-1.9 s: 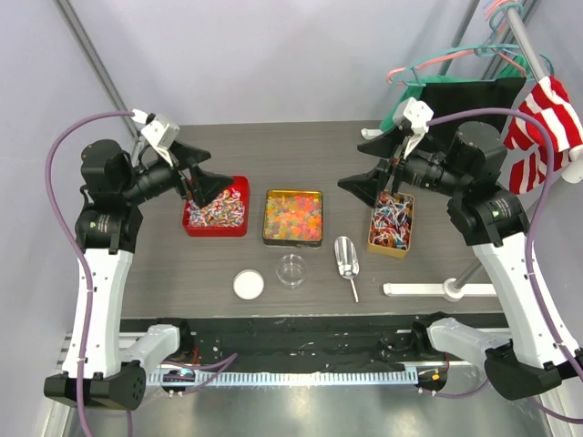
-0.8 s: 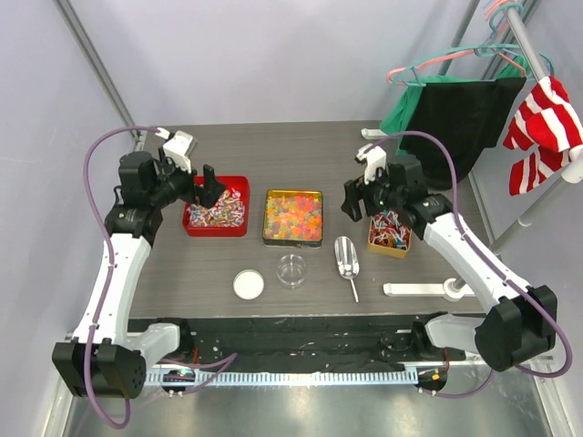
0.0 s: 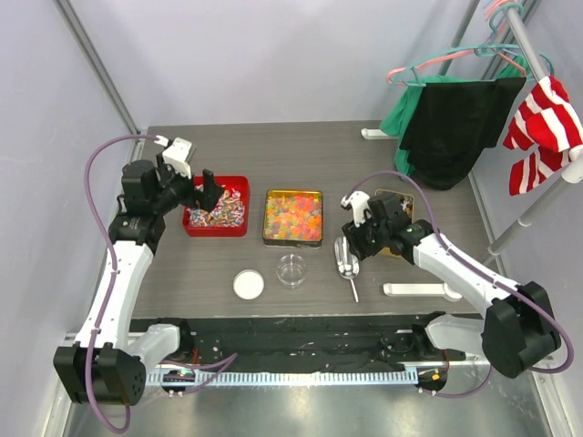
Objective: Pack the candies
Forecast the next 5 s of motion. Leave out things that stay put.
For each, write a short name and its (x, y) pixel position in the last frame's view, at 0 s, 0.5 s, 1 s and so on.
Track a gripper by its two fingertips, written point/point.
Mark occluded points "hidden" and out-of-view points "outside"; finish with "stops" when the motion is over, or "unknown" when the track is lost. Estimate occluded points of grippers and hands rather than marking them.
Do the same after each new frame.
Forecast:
metal scoop: (347, 262) (347, 262) (348, 263) (344, 257) (326, 230) (301, 221) (298, 221) (301, 223) (301, 223) (297, 217) (295, 213)
robot's left gripper: (194, 176)/(223, 188) (195, 176)/(224, 188) (195, 176)/(225, 188) (215, 180)/(240, 193) (263, 185)/(279, 200) (277, 196)/(290, 209) (286, 205)/(292, 211) (291, 210)/(291, 210) (290, 213)/(290, 214) (287, 206)/(288, 206) (289, 204)/(289, 204)
robot's right gripper: (351, 250)/(363, 241) (350, 255)/(361, 246) (352, 259)/(358, 254) (350, 255)/(350, 255) (333, 214)/(333, 213) (317, 209)/(317, 209) (303, 207)/(303, 207) (302, 210)/(306, 201) (318, 223)/(326, 204) (322, 238)/(327, 224) (318, 227)/(321, 220)

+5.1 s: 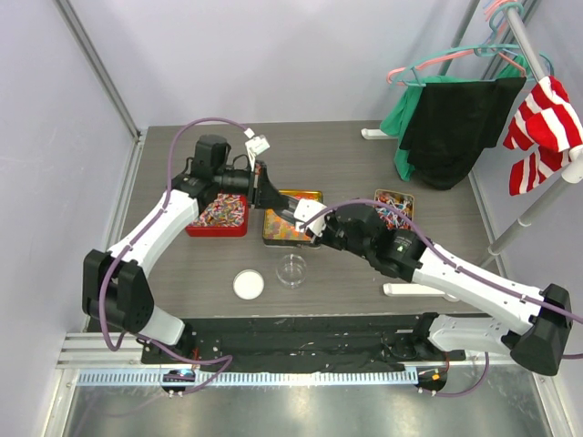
metal scoop: (294, 213) (293, 211) (290, 209) (289, 208) (290, 207) (288, 206) (287, 204) (288, 204) (285, 199) (276, 197) (272, 197)
robot's left gripper: (289, 205)/(289, 205) (288, 205)/(289, 205) (274, 193)/(283, 200) (254, 182)/(266, 188) (258, 179)/(267, 185) (270, 192)/(277, 198) (269, 194)/(278, 200) (218, 159)/(243, 169) (176, 191)/(203, 193) (166, 199)/(184, 201) (166, 200)/(182, 201)
robot's right gripper: (317, 226)/(320, 219) (318, 223)/(319, 221) (316, 221)/(317, 218) (315, 219)/(316, 217) (317, 219)/(319, 216) (314, 216)/(315, 214) (313, 216)/(314, 213) (316, 217)/(317, 215) (314, 213)/(316, 210) (298, 205)/(299, 202) (296, 203)/(297, 201)

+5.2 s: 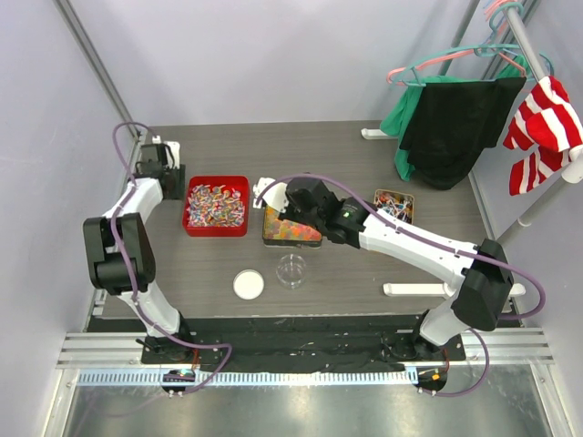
metal scoop: (272, 197) (271, 196) (271, 195) (271, 195) (268, 194) (263, 194) hidden hidden (240, 194) hidden hidden
robot's left gripper: (162, 194)/(178, 195) (171, 187)/(184, 187) (175, 199)/(188, 200) (183, 203)/(189, 204) (182, 201)/(187, 203) (191, 199)/(192, 199) (193, 187)/(193, 187) (197, 182)/(198, 182) (198, 180)/(199, 180) (202, 185)/(203, 185) (200, 188)/(201, 189)
robot's right gripper: (297, 203)/(297, 200) (296, 201)/(297, 199) (295, 199)/(296, 197) (295, 200)/(296, 198) (293, 203)/(294, 201) (283, 199)/(283, 197) (271, 196)/(271, 194) (269, 194)/(268, 192) (259, 194)/(258, 192) (259, 207)/(257, 205) (256, 213)/(255, 211)

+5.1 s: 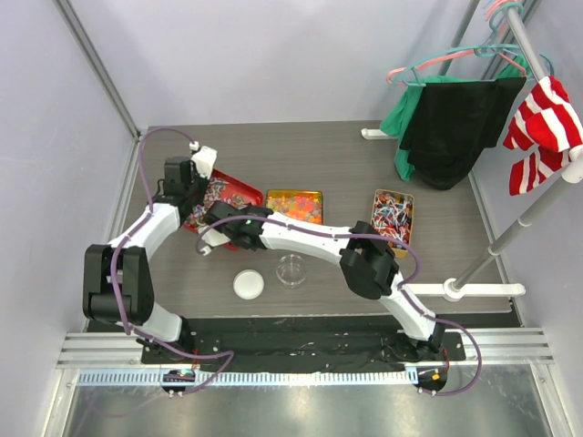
red tray of lollipops: (222, 207) (219, 209) (219, 211) (220, 215) (220, 217) (220, 217) (218, 215) (216, 213) (216, 211) (219, 211) (225, 220)
robot's left gripper: (200, 189)/(200, 189) (194, 191)/(195, 192) (195, 193)/(195, 193) (199, 197)/(200, 197) (201, 199)/(202, 199) (200, 199)/(201, 199) (195, 198)/(196, 198) (194, 196)/(195, 197) (193, 194)/(194, 194) (198, 194)/(199, 194) (210, 204)/(211, 204)
robot's right gripper: (255, 213)/(254, 211) (249, 216)/(248, 214) (245, 221)/(245, 219) (251, 224)/(251, 222) (256, 227)/(256, 225) (255, 227)/(254, 225) (248, 227)/(248, 224) (248, 226)/(248, 224) (245, 224)/(244, 222) (248, 222)/(248, 220) (241, 222)/(241, 220)

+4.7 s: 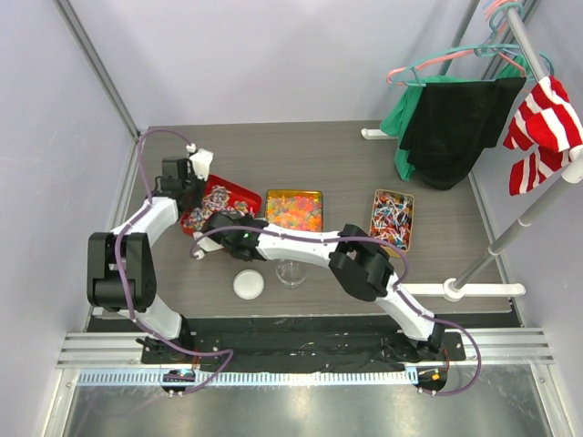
red tray of lollipops: (220, 211) (228, 226) (227, 228) (227, 228) (225, 234) (225, 234) (222, 229) (221, 228) (222, 225) (227, 227) (230, 223)
robot's left gripper: (201, 196)/(201, 196) (210, 205)/(211, 205) (213, 206)/(213, 206) (212, 205)/(212, 206) (210, 213)/(211, 213) (208, 211)/(209, 212) (204, 208)/(204, 208) (201, 208)/(202, 208) (204, 206)/(204, 207) (208, 208)/(209, 208) (211, 206)/(212, 206)
robot's right gripper: (248, 220)/(247, 218) (242, 224)/(241, 222) (245, 229)/(245, 227) (242, 232)/(242, 230) (241, 241)/(241, 239) (243, 239)/(243, 237) (238, 238)/(239, 236) (237, 236)/(237, 234) (224, 239)/(224, 237) (234, 238)/(234, 236) (243, 229)/(243, 227)

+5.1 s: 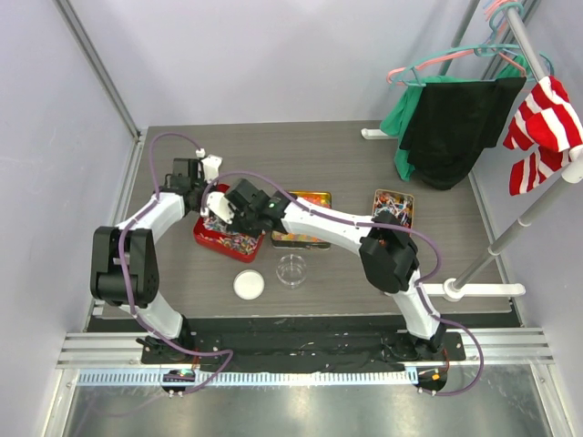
metal scoop: (228, 227) (233, 225) (252, 213) (279, 226) (301, 248) (299, 258) hidden hidden (301, 260) (297, 259) (297, 257)
red tray of lollipops: (230, 223) (229, 220) (226, 219) (220, 212) (213, 199) (208, 196) stops
robot's left gripper: (211, 206)/(211, 206) (208, 204)/(209, 205) (202, 206)/(203, 206) (195, 202)/(196, 202) (187, 191)/(188, 191) (183, 190)/(183, 190) stops
robot's right gripper: (245, 230)/(245, 228) (258, 230)/(258, 228) (276, 217)/(276, 215) (308, 230)/(308, 227) (330, 252)/(330, 249) (335, 257)/(335, 255) (330, 258)/(330, 256) (325, 256)/(324, 254) (318, 258)/(317, 256) (307, 255)/(305, 253) (301, 251)/(299, 249)

